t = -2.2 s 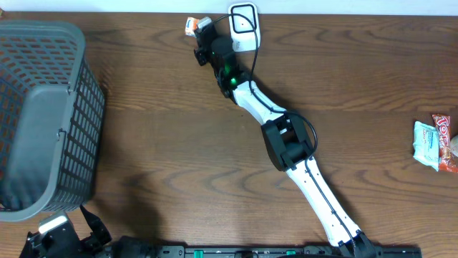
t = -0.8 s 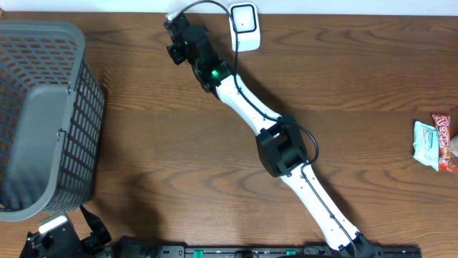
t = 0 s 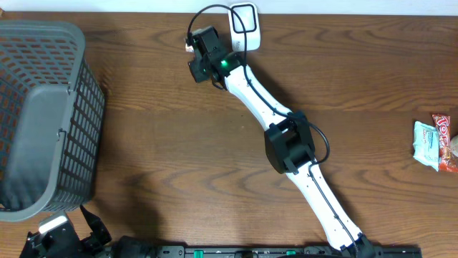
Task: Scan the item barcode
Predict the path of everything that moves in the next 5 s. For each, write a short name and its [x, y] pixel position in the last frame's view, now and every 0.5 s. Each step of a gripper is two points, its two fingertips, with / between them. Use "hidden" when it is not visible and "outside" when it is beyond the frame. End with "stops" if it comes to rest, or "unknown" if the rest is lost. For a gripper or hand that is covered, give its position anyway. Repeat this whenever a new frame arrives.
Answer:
small orange packet: [198, 43] [198, 43] [198, 43] hidden hidden hidden hidden hidden hidden [287, 75] [389, 78]
robot's right gripper: [199, 66]/[199, 66] [185, 26]/[185, 26] [191, 37]/[191, 37] [197, 60]/[197, 60] [181, 69]/[211, 58] [184, 60]/[212, 49] [194, 61]/[221, 48] [208, 60]/[217, 55] [216, 68]/[216, 68] [286, 72]/[286, 72] [409, 72]/[409, 72]

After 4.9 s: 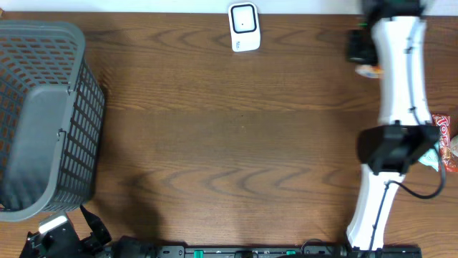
small orange packet: [370, 70] [437, 100] [421, 108] stops
robot's right gripper: [378, 64]/[378, 64] [438, 95]/[438, 96] [418, 75]/[449, 94] [422, 23]/outside outside outside outside outside outside [422, 147]/[451, 168] [391, 141]/[417, 163]

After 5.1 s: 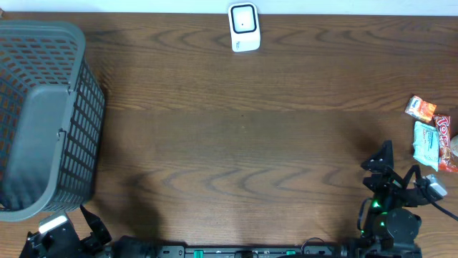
robot's right gripper: [389, 141]/[414, 164] [379, 144]/[404, 167] [379, 144]/[404, 167] [378, 144]/[405, 166] [360, 146]/[400, 157] [358, 148]/[399, 155] [358, 148]/[399, 155] [351, 148]/[393, 152] [336, 149]/[377, 148] stops

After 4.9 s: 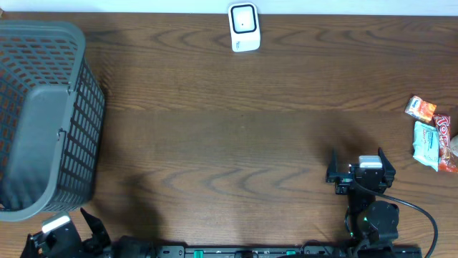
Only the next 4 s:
grey plastic basket: [46, 118] [44, 110] stops
robot's left gripper: [33, 235]/[81, 212] [45, 194]/[89, 170] [104, 151]/[143, 144] [114, 150]/[151, 147] [117, 148]/[156, 147] stops

